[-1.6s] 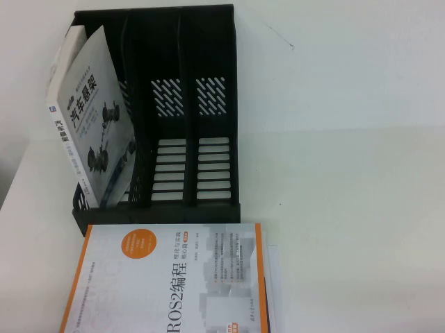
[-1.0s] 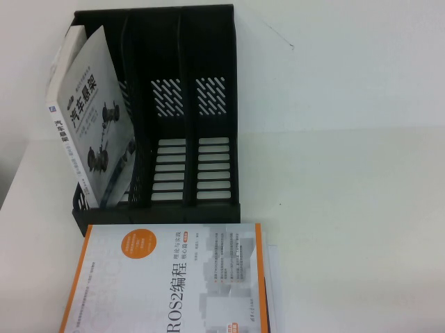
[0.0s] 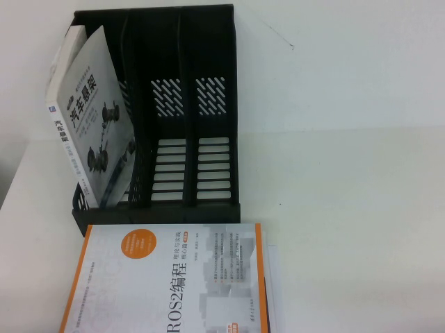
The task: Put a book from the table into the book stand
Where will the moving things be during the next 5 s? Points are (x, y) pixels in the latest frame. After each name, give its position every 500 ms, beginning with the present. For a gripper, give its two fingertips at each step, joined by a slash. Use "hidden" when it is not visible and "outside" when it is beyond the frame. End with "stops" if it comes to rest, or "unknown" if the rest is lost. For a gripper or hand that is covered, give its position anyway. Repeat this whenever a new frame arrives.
white and orange ROS2 book: (168, 289) (168, 289) (168, 289) (168, 289) (168, 289) (168, 289) (166, 289) (159, 288) (152, 288) (133, 288) (119, 288)
robot's left gripper: outside outside outside outside outside (19, 257)/(19, 257) (15, 255)/(15, 255) (21, 255)/(21, 255) (24, 258)/(24, 258) (5, 251)/(5, 251) (10, 250)/(10, 250)
robot's right gripper: outside outside outside outside outside (331, 271)/(332, 271) (272, 284)/(272, 284) (270, 293)/(270, 293) (253, 289)/(254, 289) (236, 285)/(236, 285) (220, 288)/(221, 288)

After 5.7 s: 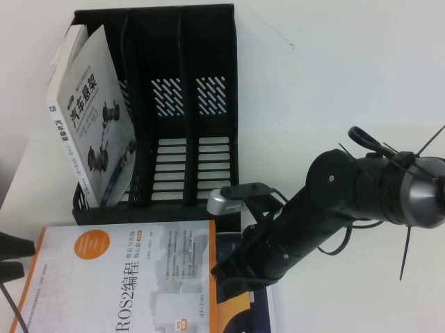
white and orange ROS2 book: (119, 288) (122, 288) (126, 288) (118, 284) (68, 250) (60, 185) (79, 111) (90, 70) (93, 77) (97, 83) (115, 96)
robot's left gripper: (25, 269)/(34, 249) (35, 278)/(43, 254) (66, 279)/(76, 257) (55, 270)/(58, 264) (5, 214)/(9, 209) outside outside/(1, 12) (40, 13)/(46, 9) (40, 44)/(47, 40) (37, 16)/(44, 11) (87, 25)/(94, 22)
robot's right gripper: (226, 291)/(226, 291) (226, 292)/(226, 292) (224, 286)/(224, 286) (224, 285)/(224, 285) (231, 290)/(231, 290) (242, 259)/(242, 259) (295, 207)/(295, 207) (349, 193)/(349, 193) (353, 213)/(354, 213) (352, 211)/(352, 211) (351, 210)/(352, 210)

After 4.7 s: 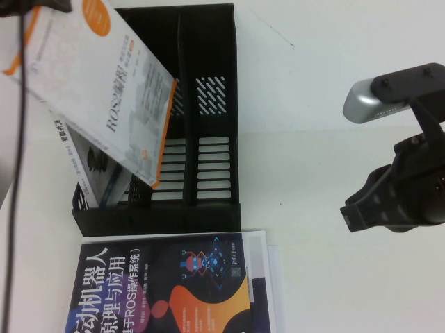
white and orange ROS2 book: (98, 86) (126, 102) (143, 113) (147, 108) stops
robot's left gripper: (59, 10)/(67, 6) (98, 42)/(105, 39) (119, 56)/(134, 51) (99, 15)/(108, 13) outside (32, 127)/(32, 127) (40, 174)/(40, 174) (50, 201)/(51, 201) outside outside outside
robot's right gripper: (352, 211)/(352, 211) (351, 209)/(351, 209) (349, 205)/(349, 205) outside outside outside outside stops

